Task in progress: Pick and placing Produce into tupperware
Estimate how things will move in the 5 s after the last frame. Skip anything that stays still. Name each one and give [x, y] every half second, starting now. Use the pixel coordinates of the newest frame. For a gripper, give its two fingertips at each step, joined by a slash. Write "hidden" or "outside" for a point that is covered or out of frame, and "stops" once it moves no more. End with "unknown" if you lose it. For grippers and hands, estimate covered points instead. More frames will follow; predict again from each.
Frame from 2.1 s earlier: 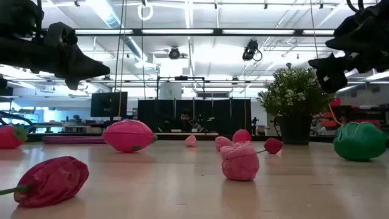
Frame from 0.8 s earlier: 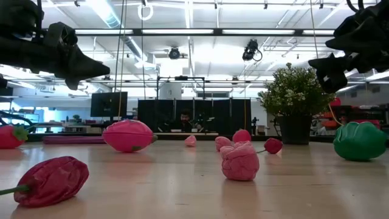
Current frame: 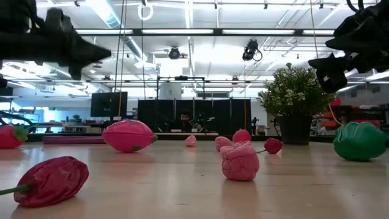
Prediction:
green plush bell pepper: [360, 141] [360, 141] [360, 141] [360, 141] [360, 141] [360, 141] [360, 141] [360, 141] [359, 137] [357, 130] [364, 78]
robot's left gripper: [111, 54]/[111, 52] [111, 42]/[110, 41] [107, 25]/[107, 24] [104, 14]/[105, 14] stops
robot's right gripper: [327, 45]/[310, 63] [318, 7]/[304, 20] outside/[303, 14] [260, 1]/[256, 15] [271, 56]/[271, 68] [364, 106]/[336, 112] [358, 125]/[327, 126] [368, 136]/[329, 134] outside/[351, 156] outside/[355, 157] [381, 89]/[375, 93]

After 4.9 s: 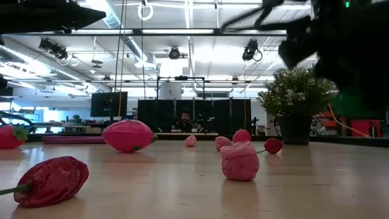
green plush bell pepper: [356, 100] [374, 52] hidden hidden hidden hidden hidden hidden hidden hidden hidden
robot's right gripper: [380, 112]/[363, 114] outside outside outside outside outside outside outside outside [381, 36]/outside [256, 95]/[272, 100]

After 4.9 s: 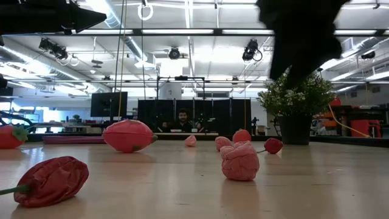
pink plush dragon fruit: [129, 136] [129, 136] [129, 136] [129, 136] [129, 136] [129, 136] [129, 136] [129, 136] [127, 136] [159, 102] hidden
robot's left gripper: [105, 19]/[107, 17] [106, 11]/[105, 3] outside [130, 25]/[130, 18] [132, 56]/[129, 48] [130, 107]/[128, 100] [136, 118]/[136, 110] [134, 137]/[135, 133] [130, 151]/[132, 151] [148, 137]/[152, 132] [245, 11]/outside
robot's right gripper: [269, 83]/[284, 91] [243, 103]/[260, 106] [234, 82]/[248, 87] [225, 77]/[237, 83] [226, 78]/[237, 83] [226, 77]/[238, 83] [227, 76]/[238, 82] [225, 78]/[236, 83] [224, 78]/[233, 82] outside/[257, 8] outside

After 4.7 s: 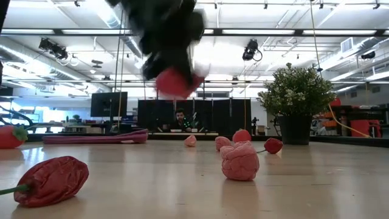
robot's left gripper: [189, 95]/[197, 81] outside outside outside outside outside outside outside outside outside outside
robot's right gripper: outside outside outside outside outside outside outside outside outside outside outside/[330, 11]

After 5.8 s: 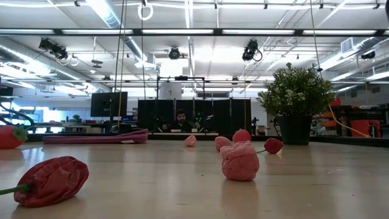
robot's right gripper: outside outside [372, 116]/[378, 129] [332, 103]/[340, 121] [295, 76]/[306, 101] [253, 67]/[266, 87] [247, 77]/[260, 92] [240, 114]/[256, 127] [237, 124]/[251, 132] [234, 128]/[247, 135] [230, 137]/[240, 142]

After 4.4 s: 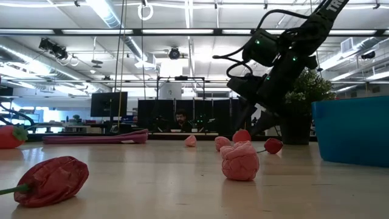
red plush strawberry: [241, 137] [246, 137] [250, 138] [253, 139] [255, 139] [255, 139] [255, 139] [255, 139] [255, 139] [260, 139] [263, 139]
robot's right gripper: [235, 128]/[248, 136] [231, 137]/[241, 143] [234, 139]/[243, 144] [236, 141]/[243, 145] [238, 126]/[243, 130] [246, 130]/[251, 133] [243, 129]/[251, 133] [244, 129]/[251, 133] [245, 135]/[253, 138] [248, 136]/[250, 137] [243, 131]/[243, 131]

